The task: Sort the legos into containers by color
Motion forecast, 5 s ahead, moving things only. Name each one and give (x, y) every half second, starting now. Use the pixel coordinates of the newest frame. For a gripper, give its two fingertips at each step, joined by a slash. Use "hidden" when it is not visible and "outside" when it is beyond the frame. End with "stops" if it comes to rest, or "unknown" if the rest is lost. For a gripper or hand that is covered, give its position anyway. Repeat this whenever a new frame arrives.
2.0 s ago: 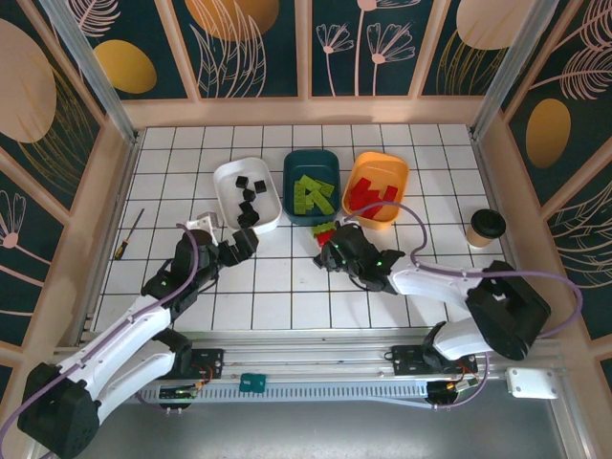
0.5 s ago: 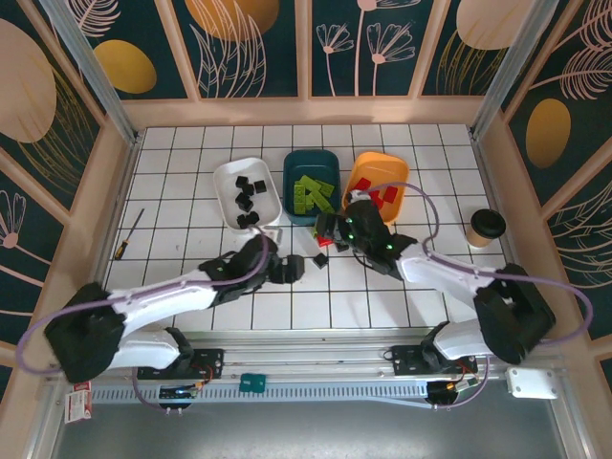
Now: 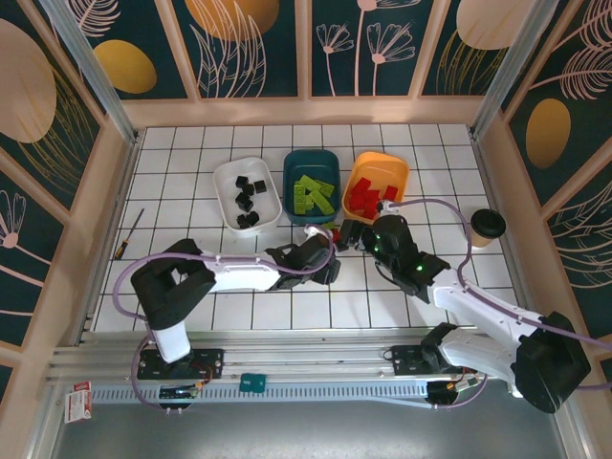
black lego brick: (341, 246) (341, 246) (341, 246) (341, 246) hidden hidden hidden hidden hidden hidden (269, 207)
robot's left gripper: (309, 257)/(332, 265) (316, 255)/(326, 259) (277, 223)/(286, 224) (242, 200)/(255, 196) (236, 196)/(263, 188) (225, 223)/(252, 214) (220, 236)/(247, 226) (214, 246)/(241, 235) (213, 250)/(240, 239) (215, 253)/(242, 242) (216, 254)/(243, 243)
robot's right gripper: (347, 224)/(369, 229) (348, 226)/(371, 231) (349, 227)/(371, 232) (345, 231)/(369, 237) (337, 246)/(358, 245) (336, 247)/(350, 245) (324, 255)/(333, 252) (251, 206)/(260, 203) (258, 214)/(283, 206) (312, 241)/(341, 237) (320, 242)/(347, 237)

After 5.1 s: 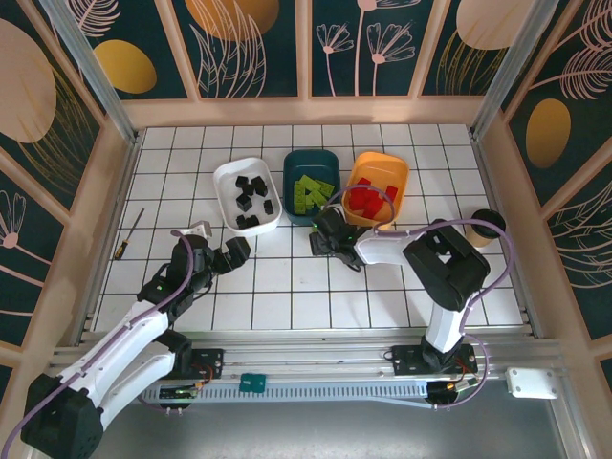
robot's left gripper: (216, 254)/(243, 243) (217, 253)/(244, 242) (218, 254)/(245, 243) (219, 254)/(246, 243) (220, 255)/(246, 244) (220, 255)/(246, 244) (220, 256)/(247, 245) (221, 256)/(247, 245) (221, 253)/(247, 242) (216, 242)/(243, 231) (177, 216)/(204, 200)
robot's right gripper: (319, 240)/(345, 236) (325, 250)/(342, 246) (361, 205)/(379, 208) (359, 186)/(387, 193) (309, 234)/(341, 229) (310, 234)/(341, 230) (313, 230)/(332, 228) (326, 221)/(346, 220) (370, 188)/(388, 194) (362, 182)/(391, 191) (370, 210)/(402, 218)

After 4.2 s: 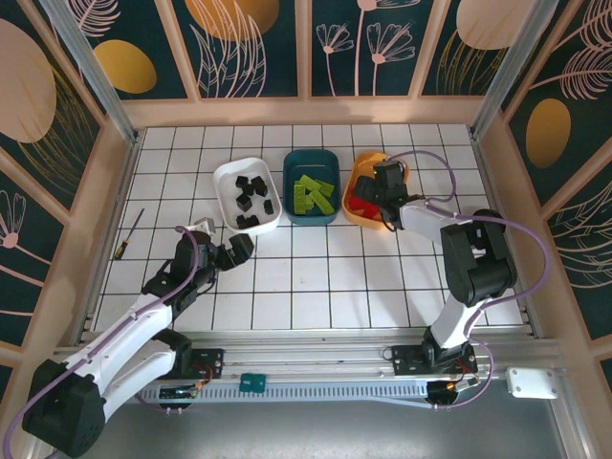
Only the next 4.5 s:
robot's left gripper: (220, 251)/(247, 240) (201, 224)/(229, 211) (167, 210)/(200, 194) (147, 207)/(182, 196) (165, 205)/(199, 200) (157, 216)/(192, 208) stops
robot's right gripper: (364, 185)/(389, 192) (358, 187)/(390, 193) (377, 217)/(408, 227) (385, 214)/(415, 227) (396, 212)/(425, 227) (401, 217)/(433, 229) (421, 212)/(455, 222) (421, 203)/(453, 211) stops

